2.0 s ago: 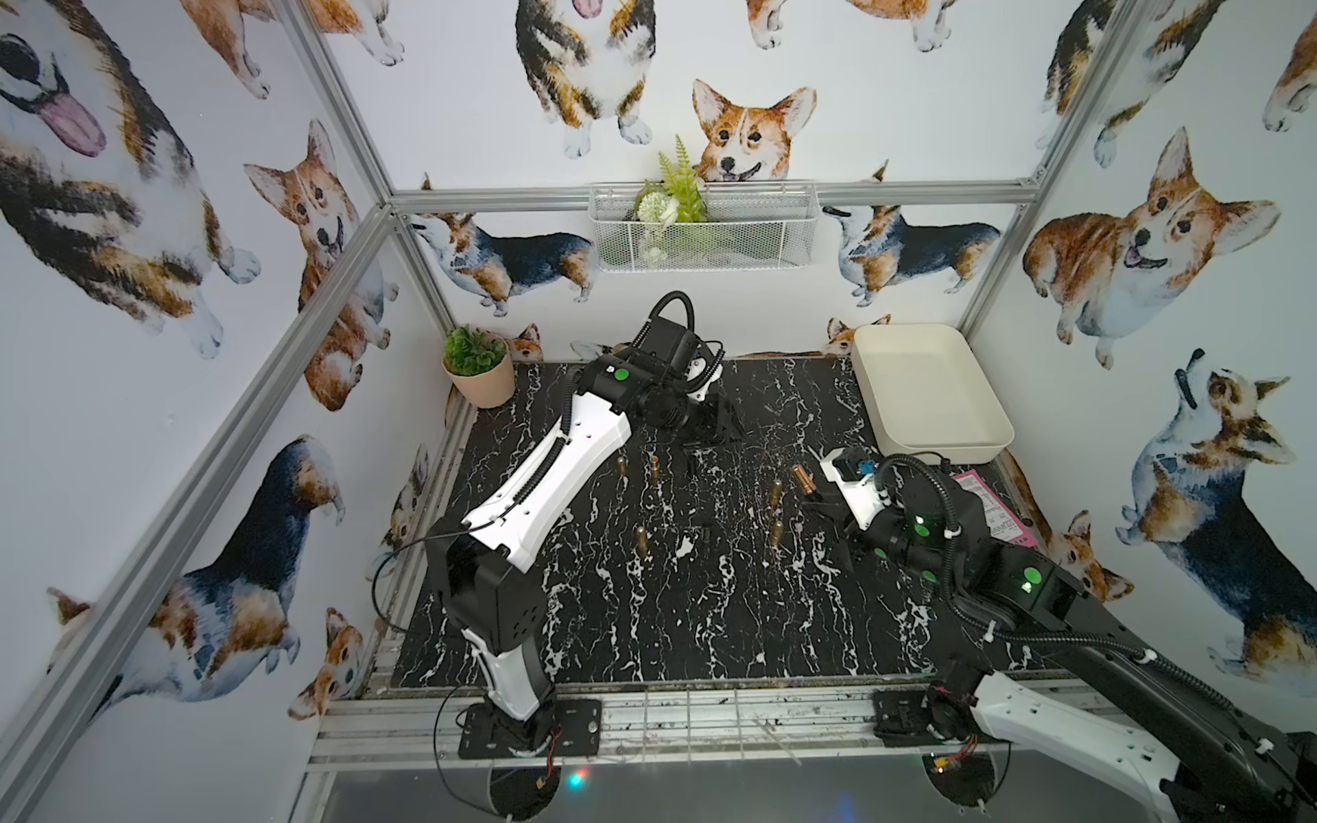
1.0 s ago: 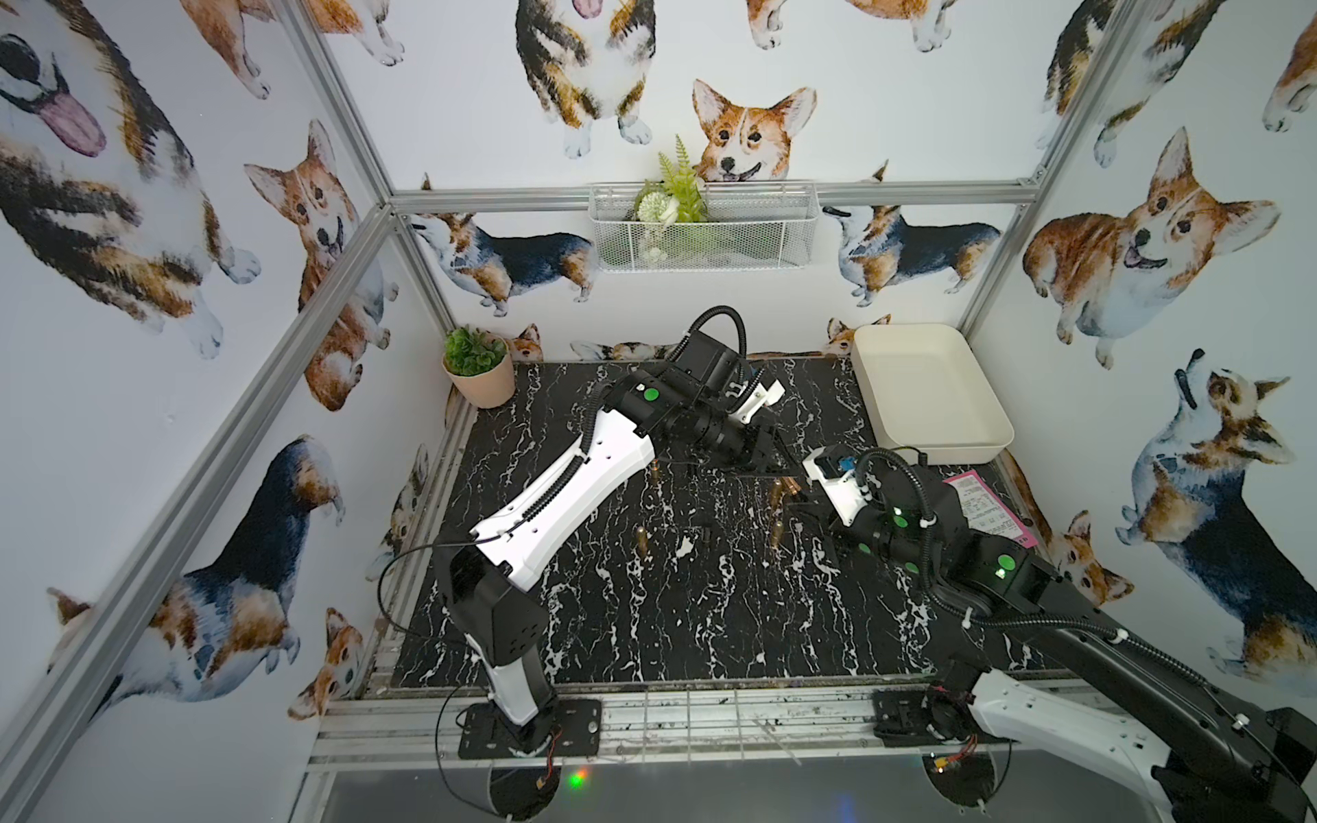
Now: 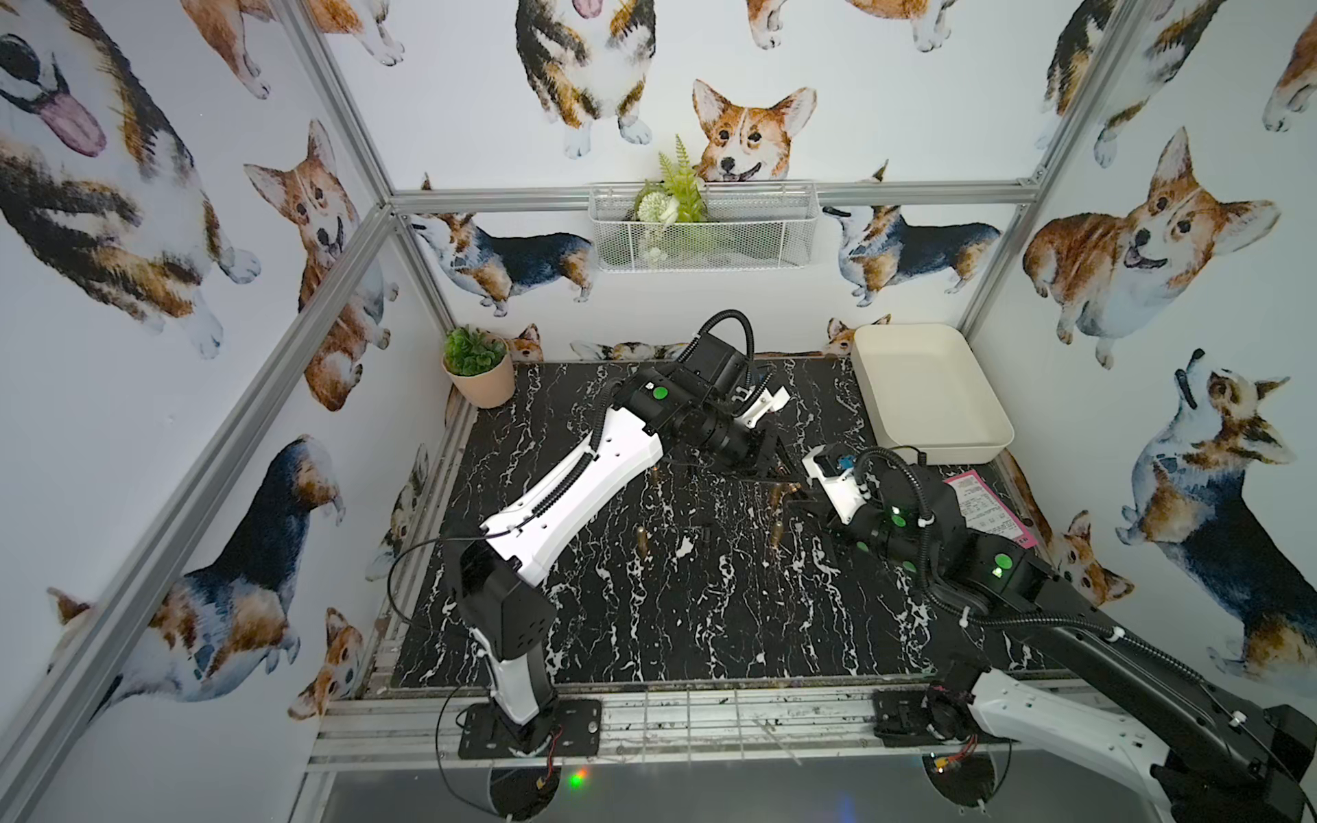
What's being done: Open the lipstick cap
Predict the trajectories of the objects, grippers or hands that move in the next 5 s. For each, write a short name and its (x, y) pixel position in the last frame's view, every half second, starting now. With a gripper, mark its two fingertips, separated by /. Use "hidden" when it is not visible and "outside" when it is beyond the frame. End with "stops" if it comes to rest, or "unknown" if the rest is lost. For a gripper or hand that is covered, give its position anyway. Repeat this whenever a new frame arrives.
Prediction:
copper lipstick base: (788, 481) (788, 481) (786, 479) (770, 455) (745, 450) hidden hidden hidden hidden (726, 455) hidden
left gripper: (784, 484)/(794, 475) (784, 481)/(792, 475) (782, 479)/(790, 473) (761, 455)/(770, 449) (738, 450)/(748, 447) (725, 449)/(736, 448) (723, 452)/(733, 452) (721, 453)/(734, 453) (727, 449)/(745, 449) (735, 445)/(757, 445) (761, 472)/(784, 472)
right gripper: (790, 496)/(800, 488) (788, 498)/(803, 486) (788, 500)/(805, 486) (805, 500)/(821, 484) (830, 506)/(846, 492) (838, 510)/(854, 497) (836, 512)/(852, 500) (836, 514)/(852, 502) (843, 510)/(859, 498) (852, 505)/(869, 493) (875, 509)/(892, 497)

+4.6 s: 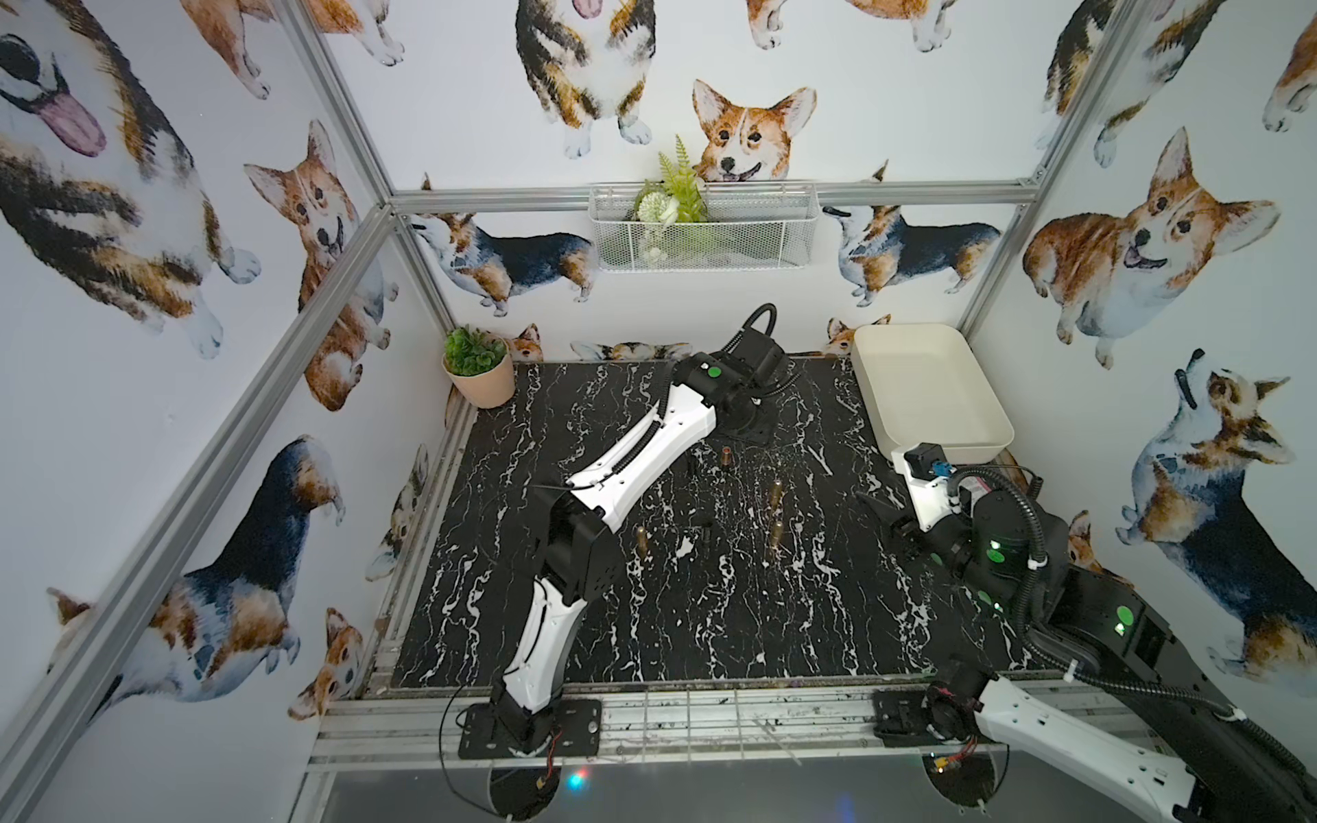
gold lipstick cap: (774, 490) (774, 490) (774, 490) (774, 490) (774, 490) (774, 487) (774, 484) (778, 463) (784, 469) (790, 475) (795, 480)
gold lipstick base: (774, 498) (774, 498) (774, 498) (774, 498) (774, 498) (774, 496) (774, 492) (780, 471) (790, 479) (796, 484) (801, 489)
left gripper: (737, 444)/(759, 444) (768, 479)/(790, 479) (766, 490)/(788, 490) (768, 490)/(783, 490) (770, 490)/(782, 490) (770, 487)/(782, 487) (770, 484)/(782, 484) (772, 463)/(784, 461) (778, 469)/(788, 463) (784, 475)/(795, 469) (791, 480)/(801, 474)
right gripper: (854, 504)/(870, 492) (881, 510)/(897, 498) (883, 514)/(899, 502) (883, 514)/(899, 502) (883, 514)/(899, 502) (882, 514)/(899, 502) (881, 514)/(897, 502) (842, 516)/(858, 504) (809, 516)/(825, 502) (805, 511)/(820, 497) (801, 505)/(814, 493)

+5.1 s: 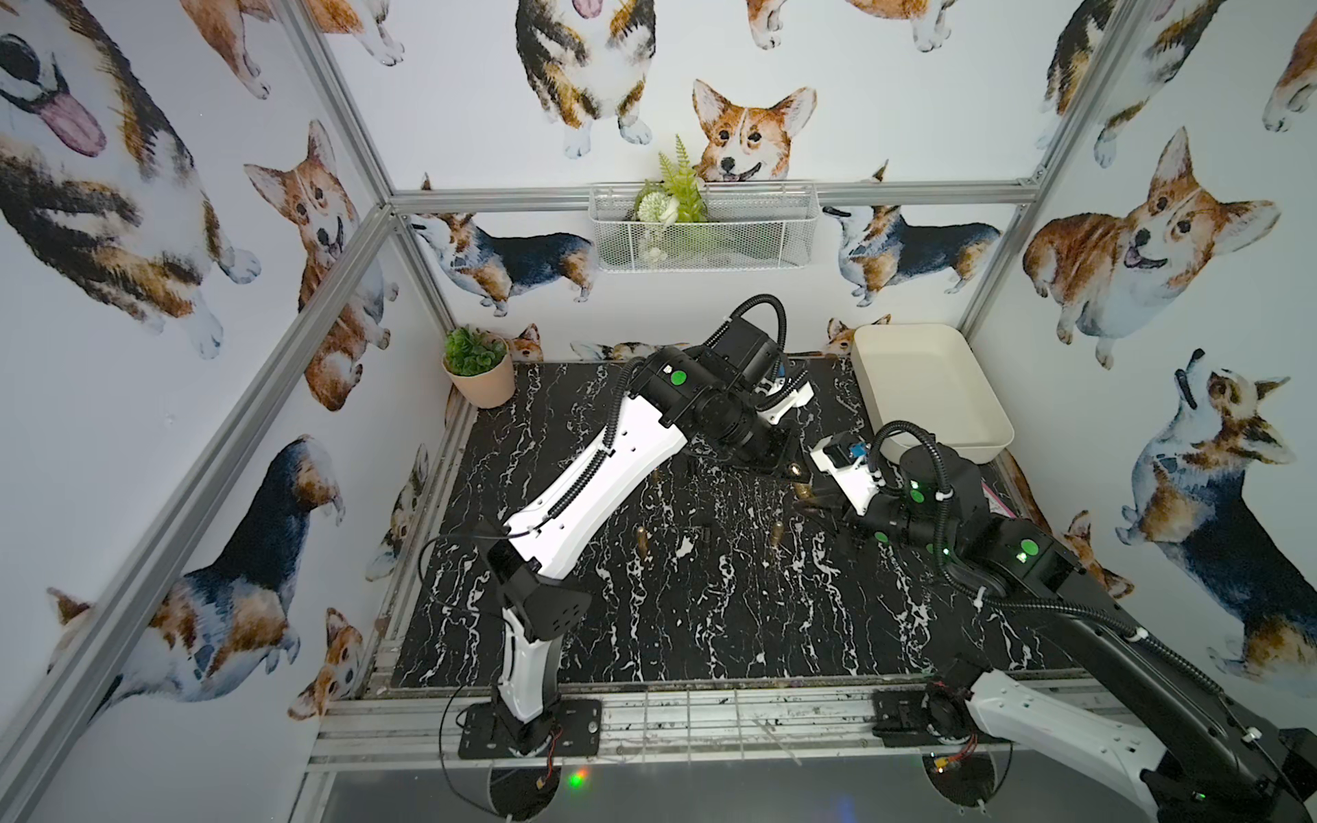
gold lipstick cap: (796, 481) (788, 467) (775, 458) (763, 458) hidden (755, 484) stops
gold lipstick base: (803, 490) (803, 490) (814, 493) (850, 491) (865, 492) (865, 496) (866, 498) (866, 498) (866, 498) (852, 494) (838, 490)
left gripper: (792, 481)/(803, 475) (784, 468)/(793, 462) (769, 458)/(779, 452) (759, 458)/(769, 456) (754, 467)/(764, 467) (752, 477)/(762, 477) (750, 479)/(763, 479) (749, 478)/(767, 478) (755, 465)/(776, 465) (775, 463)/(792, 459) (795, 462)/(809, 454)
right gripper: (800, 504)/(813, 492) (803, 504)/(813, 495) (814, 509)/(824, 501) (847, 509)/(859, 501) (861, 511)/(873, 502) (861, 514)/(874, 505) (862, 514)/(875, 506) (862, 514)/(875, 506) (862, 514)/(875, 506) (849, 510)/(860, 501) (835, 505)/(846, 497)

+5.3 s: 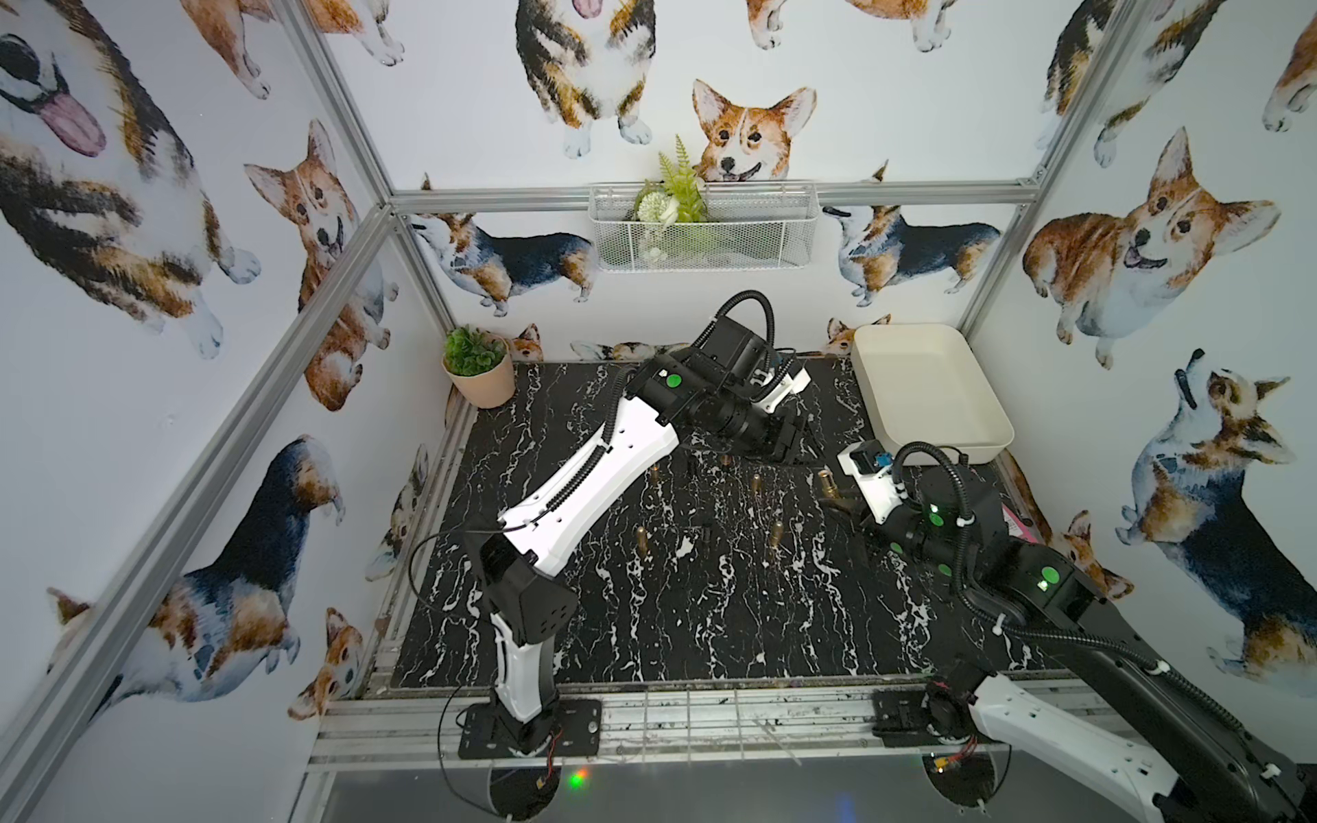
gold lipstick base: (829, 488) (825, 486) (823, 486) (823, 486) (823, 486) (820, 486) (813, 481) (805, 476) (797, 473) (791, 480) (790, 481)
left gripper: (807, 461)/(819, 451) (819, 477)/(831, 467) (817, 484)/(828, 474) (817, 484)/(825, 476) (817, 484)/(825, 477) (814, 482)/(822, 476) (807, 478)/(816, 473) (799, 473)/(810, 471) (791, 471)/(804, 471) stops
right gripper: (827, 502)/(837, 494) (823, 500)/(833, 492) (823, 500)/(833, 492) (823, 500)/(834, 491) (819, 502)/(835, 490) (822, 502)/(839, 490) (845, 508)/(862, 495) (873, 515)/(889, 503) (895, 522)/(912, 509) stops

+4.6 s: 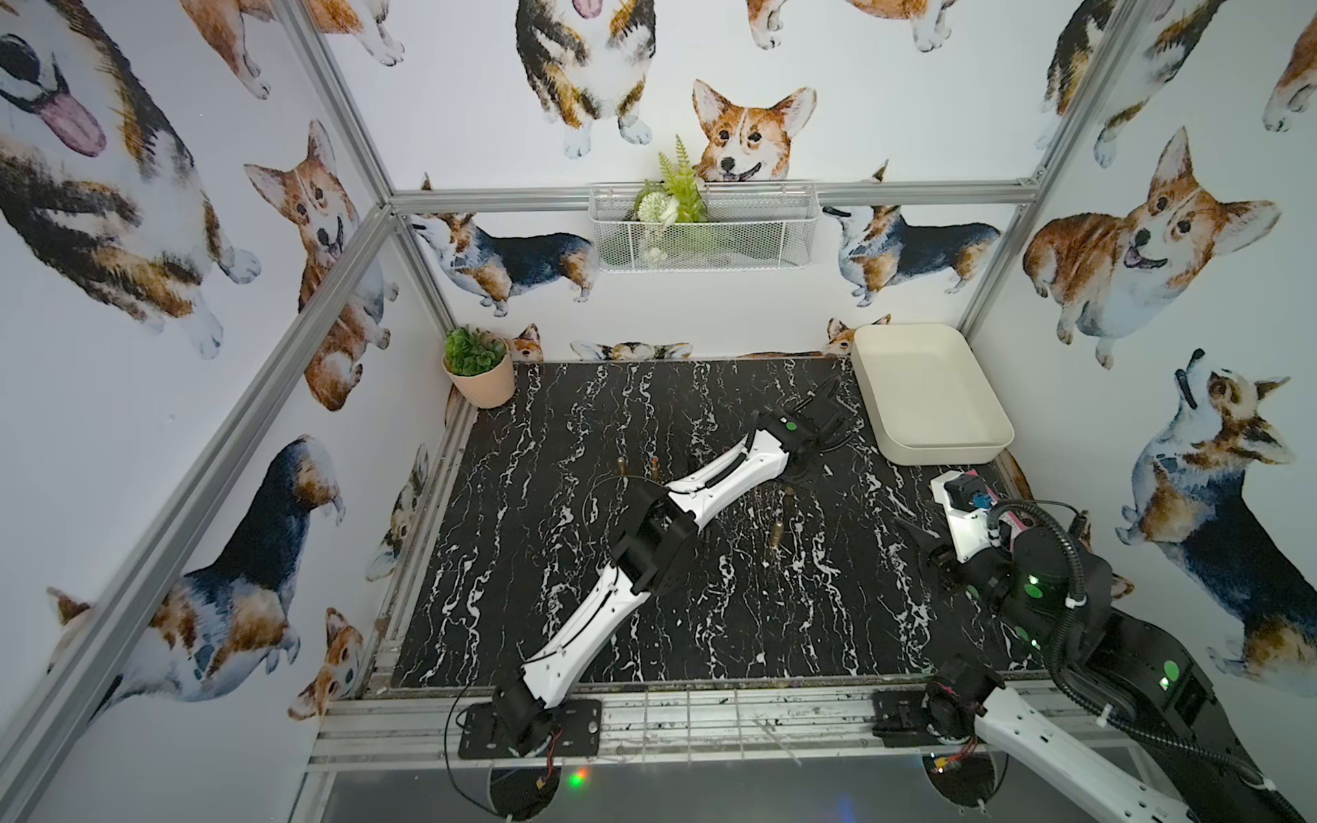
gold lipstick cap: (776, 531) (776, 531) (776, 531) (776, 531) (776, 531) (776, 531) (776, 531) (776, 531) (776, 531) (781, 518) (799, 493)
gold lipstick base: (774, 539) (774, 539) (774, 539) (774, 539) (774, 539) (774, 539) (774, 539) (774, 539) (774, 539) (781, 527) (805, 501)
left gripper: (786, 479)/(798, 479) (785, 479)/(799, 479) (782, 477)/(803, 477) (775, 462)/(796, 462) (770, 505)/(793, 505) (769, 522)/(790, 522) (768, 529)/(788, 529) (772, 529)/(784, 529) (772, 529)/(784, 529) (776, 516)/(788, 516) (791, 492)/(803, 488)
right gripper: (895, 529)/(912, 516) (891, 529)/(907, 516) (889, 529)/(905, 516) (884, 529)/(900, 516) (873, 524)/(889, 511) (870, 523)/(887, 510) (870, 523)/(887, 510) (871, 523)/(887, 511) (873, 525)/(889, 512) (870, 525)/(886, 512) (848, 527)/(865, 515)

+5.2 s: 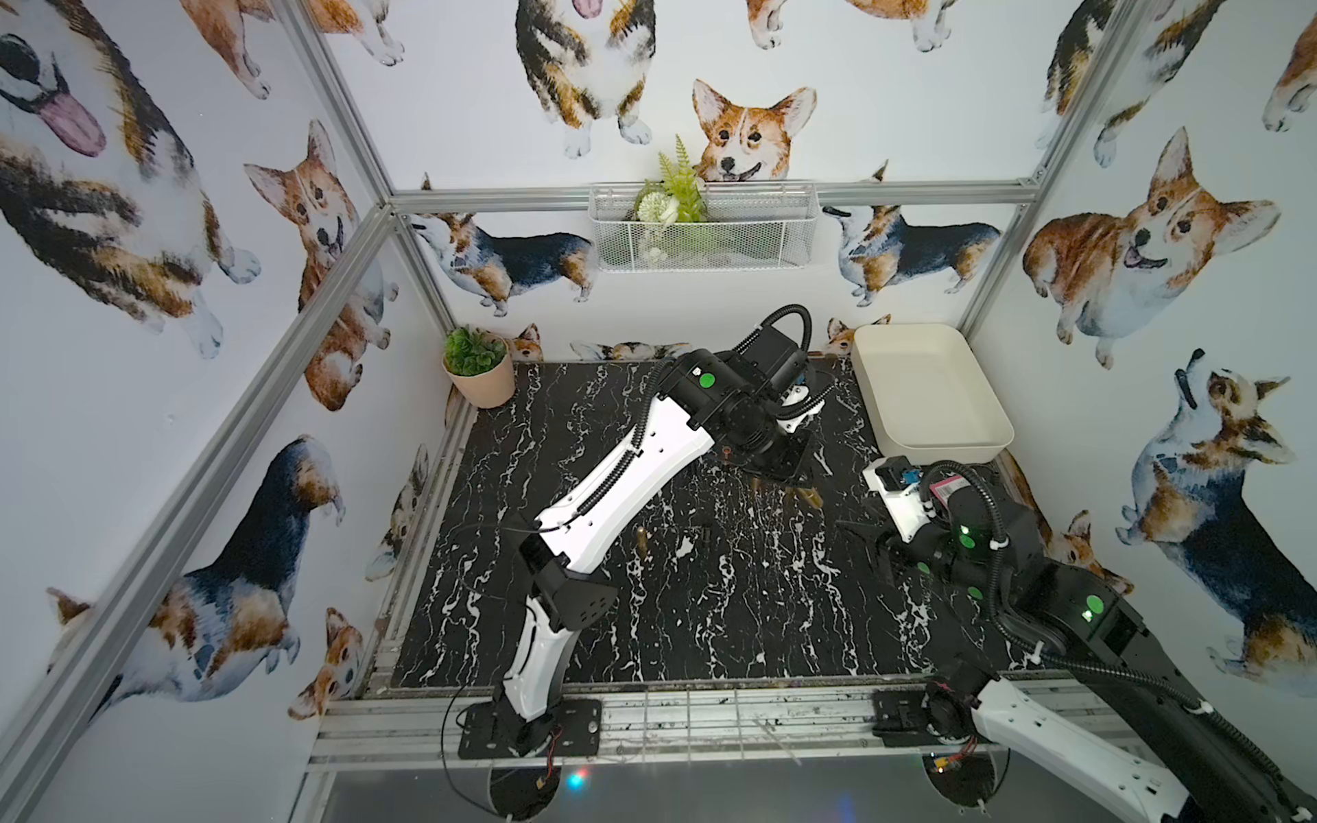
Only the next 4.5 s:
gold lipstick base: (813, 498) (818, 506) (819, 508) (817, 507) (818, 506) (826, 510) (865, 509) (892, 510) stops
left gripper: (796, 490)/(807, 484) (802, 495)/(812, 489) (803, 498)/(813, 491) (803, 496)/(813, 490) (794, 486)/(805, 480) (782, 476)/(792, 470) (777, 495)/(789, 492) (775, 518)/(788, 517) (770, 528)/(782, 528) (770, 531)/(782, 531)
right gripper: (837, 529)/(854, 516) (822, 527)/(839, 513) (817, 522)/(831, 511) (817, 519)/(828, 510) (819, 521)/(830, 513) (827, 527)/(837, 518) (863, 527)/(875, 519) (888, 528)/(900, 520) stops

